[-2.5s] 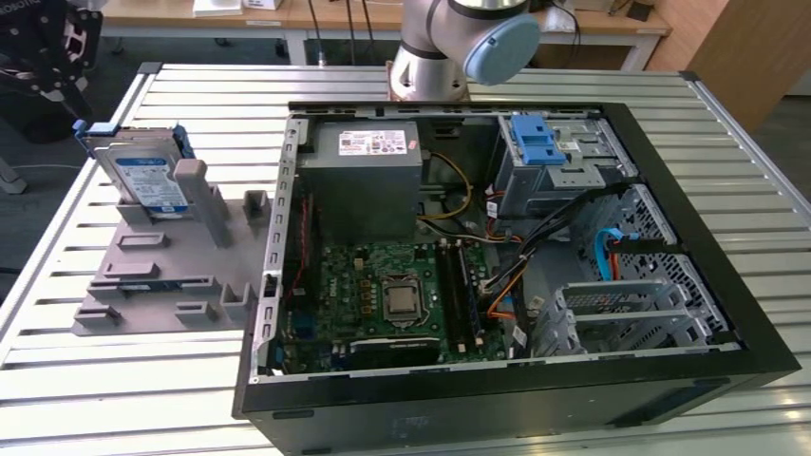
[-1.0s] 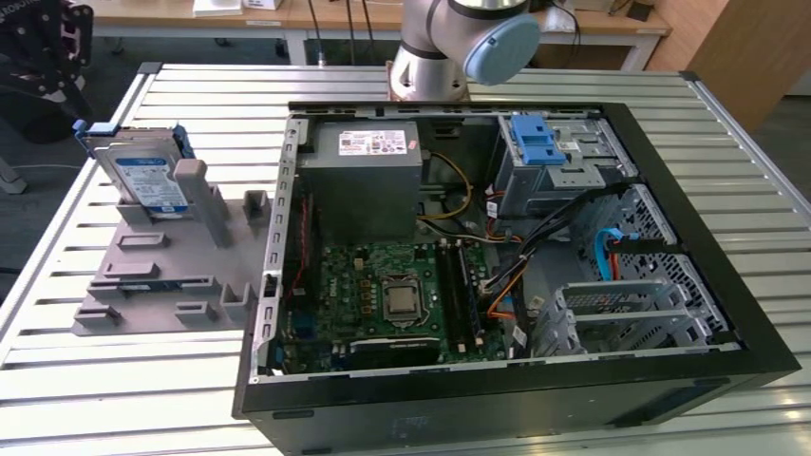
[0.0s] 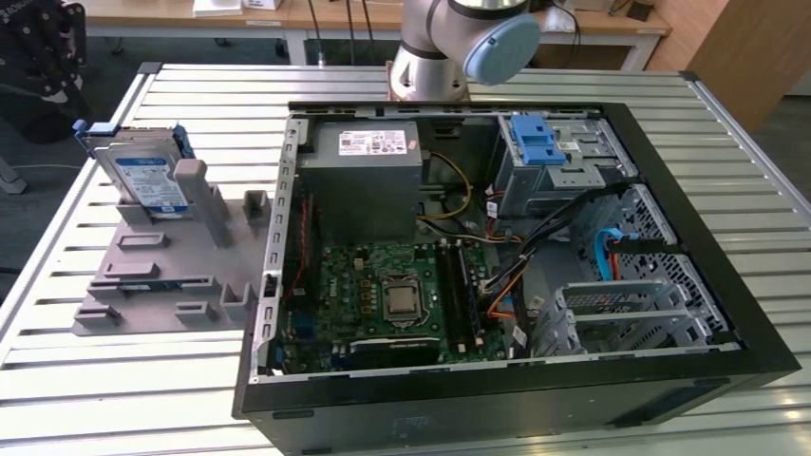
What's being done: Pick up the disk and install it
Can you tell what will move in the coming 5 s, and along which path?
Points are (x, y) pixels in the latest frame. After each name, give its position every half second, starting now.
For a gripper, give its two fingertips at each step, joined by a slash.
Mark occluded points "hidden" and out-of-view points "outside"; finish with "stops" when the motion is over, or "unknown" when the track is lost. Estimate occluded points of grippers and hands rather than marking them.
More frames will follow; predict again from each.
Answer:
gripper: (81, 117)/(80, 117) (81, 118)/(81, 118) (84, 119)/(83, 119) (87, 118)/(86, 118) (91, 113)/(90, 114) (94, 108)/(86, 120) (100, 103)/(83, 128) (104, 106)/(85, 134) stops

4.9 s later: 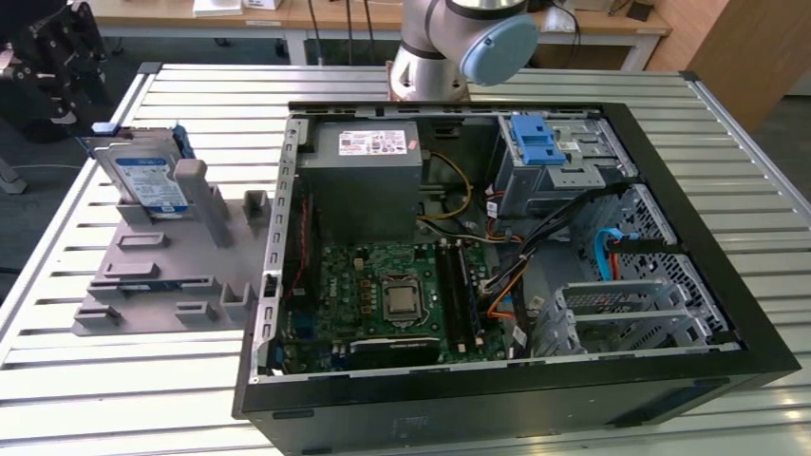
gripper: (105, 110)/(86, 138) (108, 115)/(89, 144) (110, 119)/(92, 147) (111, 123)/(93, 151) (114, 127)/(96, 155) (117, 133)/(100, 160) (119, 140)/(105, 164) (121, 143)/(107, 167) stops

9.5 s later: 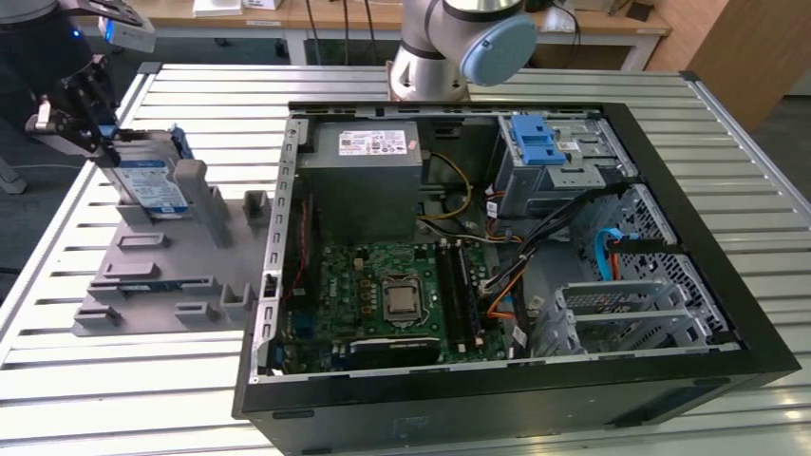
hard disk in blue caddy: (143, 174) (142, 171) (140, 168) (137, 165) (134, 162) (133, 159) (132, 157) (131, 156) (129, 155) stops
gripper: (119, 152)/(111, 167) (117, 150)/(109, 165) (115, 147)/(107, 162) (113, 144)/(105, 159) (111, 140)/(103, 155) (109, 136)/(100, 152) (108, 135)/(99, 150) (107, 134)/(99, 150) (106, 133)/(98, 148) (105, 130)/(96, 145) (103, 127)/(94, 143)

